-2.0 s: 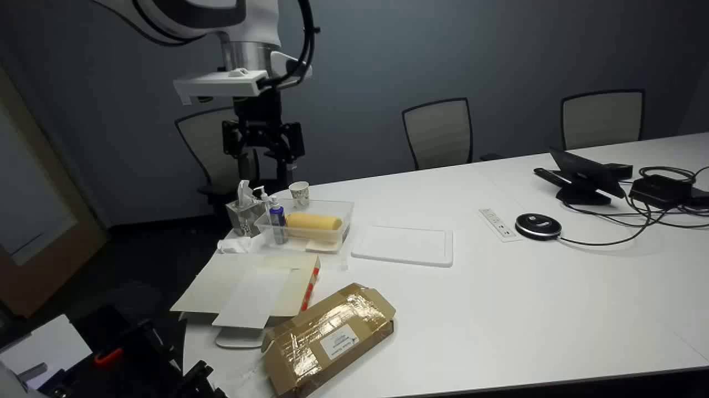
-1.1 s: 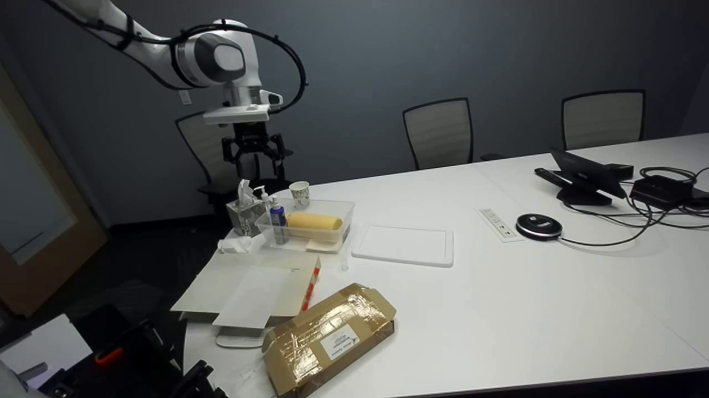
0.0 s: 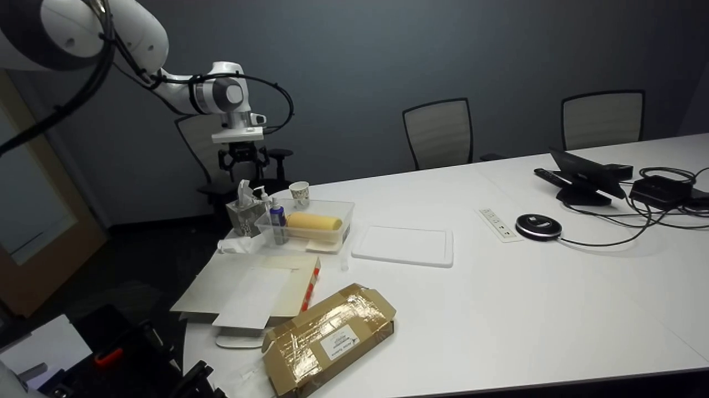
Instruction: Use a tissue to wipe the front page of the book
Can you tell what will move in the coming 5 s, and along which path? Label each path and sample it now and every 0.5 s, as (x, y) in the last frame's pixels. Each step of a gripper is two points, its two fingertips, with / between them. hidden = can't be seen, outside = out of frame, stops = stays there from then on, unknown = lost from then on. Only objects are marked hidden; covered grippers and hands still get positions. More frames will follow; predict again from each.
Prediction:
crumpled white tissue: (236, 244) (236, 244) (236, 244) (236, 244) (236, 244) (236, 245) (236, 243) (222, 226) (209, 220) (222, 250) (241, 260)
gripper: (263, 177)/(236, 180) (226, 202)/(200, 204) (229, 226)/(206, 228) (245, 234)/(224, 236) (237, 240)/(222, 241) (225, 247)/(223, 247) (226, 238)/(226, 238) (221, 209)/(221, 209) (209, 200)/(208, 200) (223, 232)/(223, 232) (248, 247)/(248, 247)

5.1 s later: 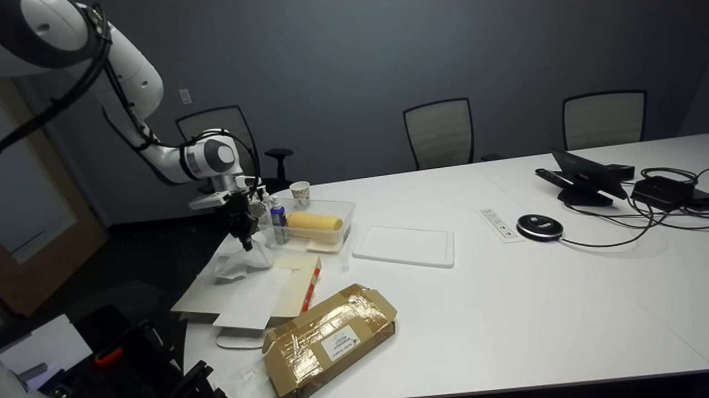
crumpled white tissue: (244, 261) (248, 273) (252, 285) (257, 296) (267, 286) (270, 274) (267, 268) (257, 274) (265, 275) (275, 277) (273, 276)
white paper envelope: (255, 298) (255, 298) (255, 298) (255, 298) (255, 298) (255, 298) (255, 298) (255, 298) (256, 305) (258, 311) (258, 314)
gripper: (249, 248)/(249, 248) (247, 282)/(247, 282) (250, 297)/(250, 297) (266, 284)/(265, 284) (281, 268)/(281, 268) (279, 261)/(279, 261) (267, 251)/(267, 251) (252, 263)/(252, 262) (264, 269)/(264, 269) (277, 265)/(277, 265) (286, 255)/(286, 255)

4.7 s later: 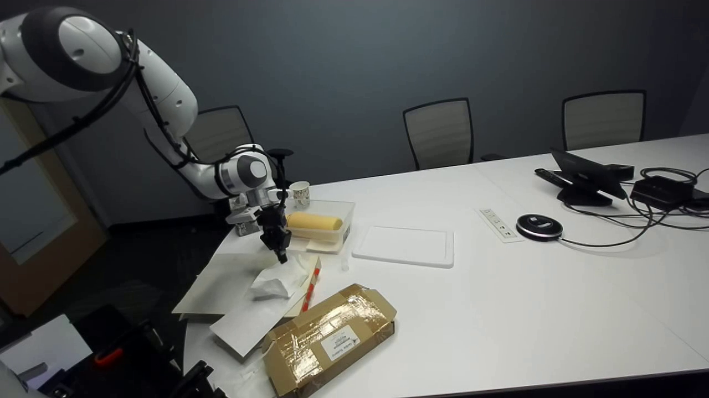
crumpled white tissue: (279, 277) (269, 274) (258, 271) (242, 279) (241, 298) (255, 308) (265, 301) (270, 286) (256, 256) (242, 226) (240, 217)
gripper: (284, 261)/(284, 261) (283, 249)/(282, 249) (261, 248)/(261, 248) (237, 259)/(236, 259) (233, 282)/(233, 282) (257, 291)/(257, 291) (268, 283)/(268, 283) (277, 261)/(277, 261) (266, 231)/(266, 231) (238, 193)/(238, 193) (229, 200)/(229, 200)

